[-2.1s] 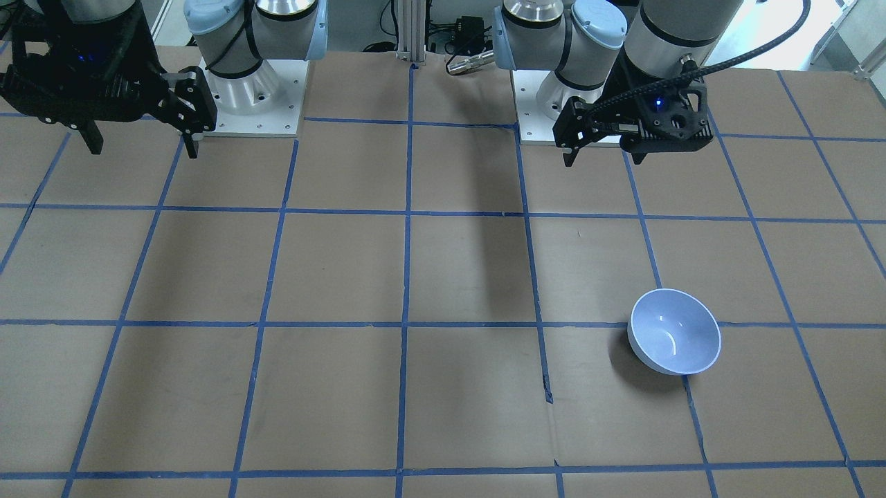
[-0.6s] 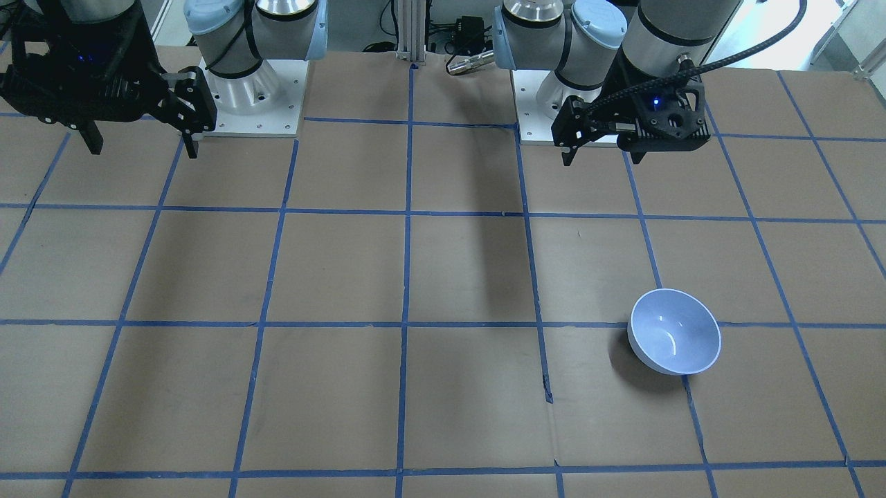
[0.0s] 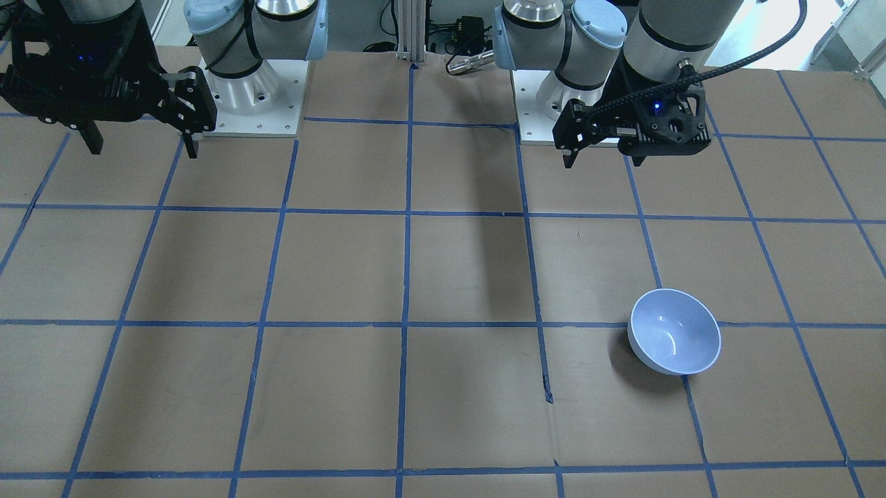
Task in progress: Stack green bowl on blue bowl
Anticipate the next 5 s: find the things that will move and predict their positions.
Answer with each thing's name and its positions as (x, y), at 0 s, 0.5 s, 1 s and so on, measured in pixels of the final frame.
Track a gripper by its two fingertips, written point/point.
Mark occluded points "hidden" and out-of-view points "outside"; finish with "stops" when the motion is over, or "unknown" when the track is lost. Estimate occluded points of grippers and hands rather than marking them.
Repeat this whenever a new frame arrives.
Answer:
robot's left gripper: (631, 163)/(569, 164) (686, 183)/(622, 173) (783, 216)/(720, 193) (871, 251)/(809, 221) outside/(876, 248) outside outside outside outside outside outside

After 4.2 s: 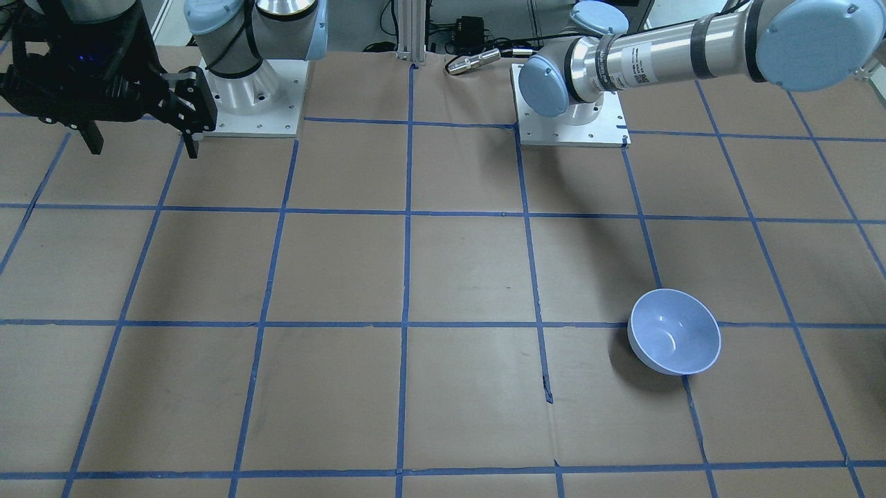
green bowl: hidden hidden hidden hidden hidden hidden hidden hidden hidden (798, 357) (750, 341)
robot's left gripper: outside outside outside outside outside outside outside outside (838, 340)/(834, 338) (729, 322)/(726, 320) (677, 307)/(674, 306)

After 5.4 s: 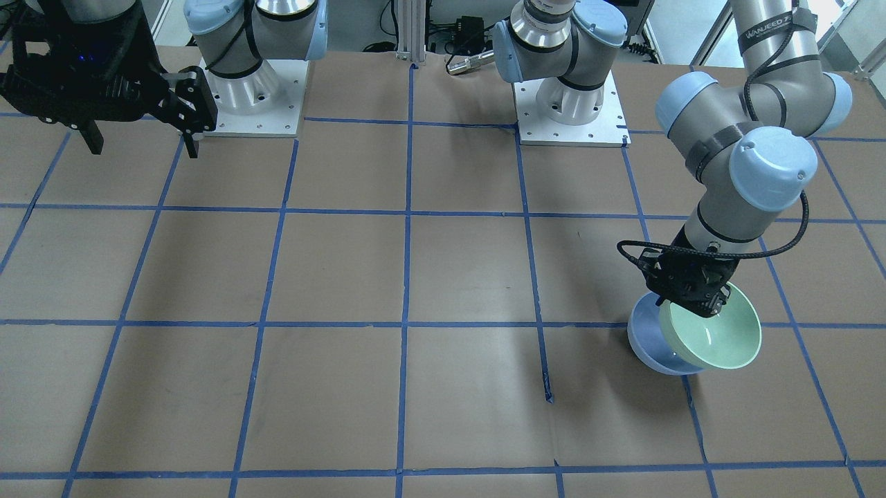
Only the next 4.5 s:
green bowl: (710, 328) (699, 329) (689, 331) (678, 332) stops
robot's left gripper: (662, 305)/(658, 303) (655, 304)/(652, 303) (652, 305)/(641, 300) (671, 309)/(626, 288) (667, 288)/(608, 276) (647, 255)/(583, 254) (616, 212)/(549, 213) (623, 201)/(557, 200) (629, 196)/(564, 195) (631, 195)/(565, 195)

